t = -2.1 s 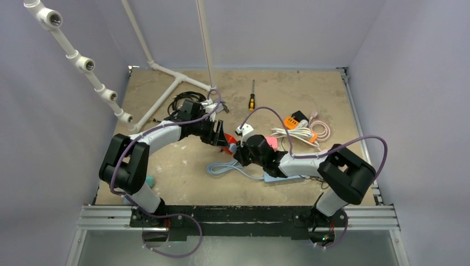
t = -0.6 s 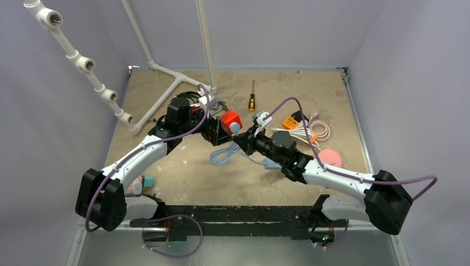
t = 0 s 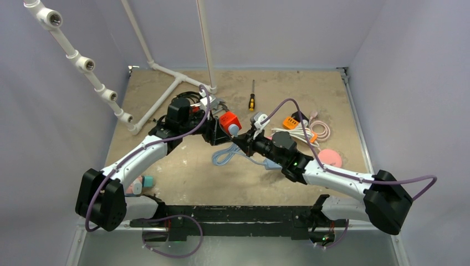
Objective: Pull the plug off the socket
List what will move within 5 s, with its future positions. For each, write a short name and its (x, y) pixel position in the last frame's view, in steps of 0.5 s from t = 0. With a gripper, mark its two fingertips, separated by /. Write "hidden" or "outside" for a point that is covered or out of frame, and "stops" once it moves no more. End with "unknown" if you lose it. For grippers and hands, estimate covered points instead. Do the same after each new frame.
red cube socket: (230, 122) (229, 123) (229, 127) (225, 124) (226, 123) (228, 123) (223, 123) (223, 123) (222, 122) (218, 122) (217, 120)
robot's left gripper: (227, 132)/(233, 139) (226, 132)/(232, 139) (224, 134)/(232, 142) (221, 133)/(228, 140) (220, 130)/(229, 139) (222, 129)/(231, 138) (219, 132)/(226, 140) (217, 129)/(226, 137) stops

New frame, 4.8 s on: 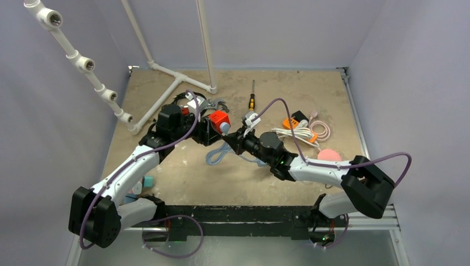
red cube socket: (219, 121) (215, 119) (211, 116) (212, 118) (233, 127) (255, 136) (259, 132) (255, 134) stops
light blue plug with cable: (223, 149) (225, 151) (227, 152) (244, 141) (279, 129) (288, 127) (284, 126) stops
robot's left gripper: (213, 129)/(221, 135) (214, 129)/(223, 135) (208, 126)/(216, 130) (202, 124)/(212, 127) (223, 134)/(233, 138) (246, 142)/(255, 146) (251, 138)/(261, 141) (244, 126)/(260, 132) (175, 105)/(198, 102) (117, 151)/(133, 133) (104, 170)/(112, 146)
robot's right gripper: (225, 135)/(225, 135) (230, 137)/(230, 136) (226, 136)/(226, 136) (241, 131)/(242, 130) (293, 110)/(294, 110) (300, 116)/(302, 117) (294, 112)/(310, 120) (297, 109)/(315, 117) (268, 121)/(284, 117) stops

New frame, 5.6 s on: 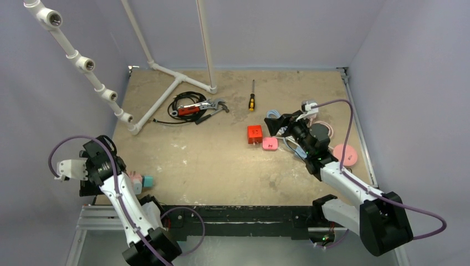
pink cube socket with coloured plugs: (137, 185) (137, 183) (142, 176) (162, 166) (201, 156) (219, 156) (219, 157) (219, 157) (219, 157) (224, 156) (235, 151)
black power adapter with cord: hidden hidden hidden (151, 153) (194, 142) (213, 142) (213, 143) (213, 143) (214, 143) (221, 141) (235, 137)
robot's left gripper: (102, 189)/(101, 164) (115, 192)/(114, 169) (121, 175)/(124, 166) (142, 161)/(147, 153) (195, 144)/(203, 139) (204, 150)/(222, 141) (200, 137)/(222, 137) (178, 114)/(202, 114) (183, 117)/(206, 119) (182, 116)/(204, 118) (214, 121)/(231, 132)
robot's right gripper: (266, 118)/(283, 114) (266, 119)/(283, 115) (266, 119)/(283, 115) (266, 119)/(284, 115) (265, 119)/(283, 116) (264, 120)/(281, 117) (254, 127)/(269, 120) (218, 138)/(228, 128) (211, 146)/(218, 138) (209, 140)/(211, 138) (236, 125)/(240, 122)

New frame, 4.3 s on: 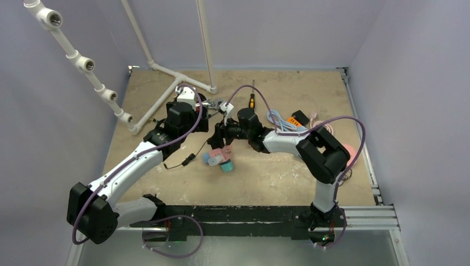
pink cube socket with coloured plugs: (220, 157) (230, 154) (240, 147) (245, 144) (244, 146) (244, 147) (245, 148) (244, 149) (243, 148) stops
black power adapter with cord: (214, 143) (228, 139) (243, 134) (252, 132) (251, 134) (250, 135) (250, 137) (250, 139) (249, 138) stops
robot's left gripper: (183, 117)/(206, 119) (189, 115)/(211, 119) (226, 131)/(241, 144) (231, 141)/(245, 153) (233, 140)/(246, 150) (237, 144)/(245, 151) (237, 146)/(246, 154) (235, 147)/(244, 154) (232, 148)/(240, 155) stops
robot's right gripper: (208, 142)/(213, 136) (220, 137)/(223, 135) (244, 125)/(248, 124) (246, 124)/(250, 123) (244, 126)/(249, 125) (244, 127)/(249, 126) (244, 130)/(249, 129) (243, 132)/(248, 131) (240, 133)/(245, 133) (243, 131)/(248, 131) (240, 134)/(245, 133)

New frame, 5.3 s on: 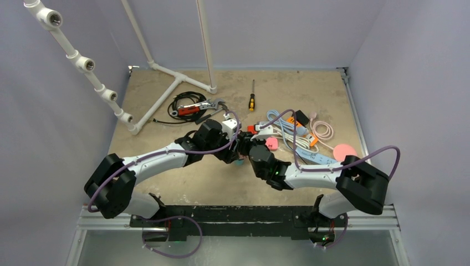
pink cube socket with coloured plugs: (238, 149) (241, 147) (240, 148) (240, 147) (242, 143) (242, 142) (241, 140) (238, 140) (241, 134) stops
black power adapter with cord: (244, 140) (247, 137) (246, 138) (245, 137) (248, 135) (247, 133) (247, 131) (243, 133) (249, 128) (247, 130) (246, 131)
robot's left gripper: (230, 150)/(238, 156) (233, 145)/(241, 151) (231, 148)/(239, 154) (231, 146)/(239, 152) (233, 143)/(240, 149) (231, 145)/(239, 151) (232, 139)/(240, 145) (229, 143)/(237, 149) (229, 137)/(237, 142) stops
robot's right gripper: (239, 134)/(244, 134) (242, 129)/(247, 129) (239, 133)/(244, 132) (240, 130)/(246, 130) (243, 128)/(248, 127) (240, 130)/(246, 130) (243, 123)/(248, 123) (238, 128)/(244, 127) (244, 122)/(249, 121) stops

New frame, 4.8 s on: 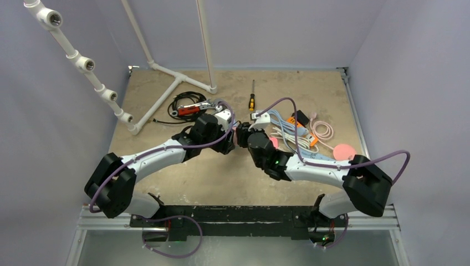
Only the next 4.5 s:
red cube socket: hidden (255, 134) hidden (258, 134) (263, 131) stops
pink cube socket with coloured plugs: (236, 134) (242, 129) (238, 132) (245, 128) (237, 135) stops
black power adapter with cord: (243, 132) (252, 128) (246, 133) (262, 122) (269, 118) (277, 119) (277, 124) stops
robot's left gripper: (225, 141)/(233, 146) (229, 136)/(237, 140) (226, 138)/(234, 143) (231, 136)/(232, 136) (228, 140)/(234, 143) (219, 131)/(232, 136) (211, 125)/(227, 129) (205, 123)/(221, 126) (208, 128)/(223, 131) (209, 129)/(224, 133)
robot's right gripper: (239, 127)/(245, 126) (247, 123)/(252, 122) (243, 128)/(249, 127) (261, 111)/(266, 111) (264, 112)/(269, 112) (282, 111)/(292, 114) (261, 118)/(280, 115) (229, 136)/(246, 126) (230, 137)/(239, 131) (231, 138)/(239, 133)

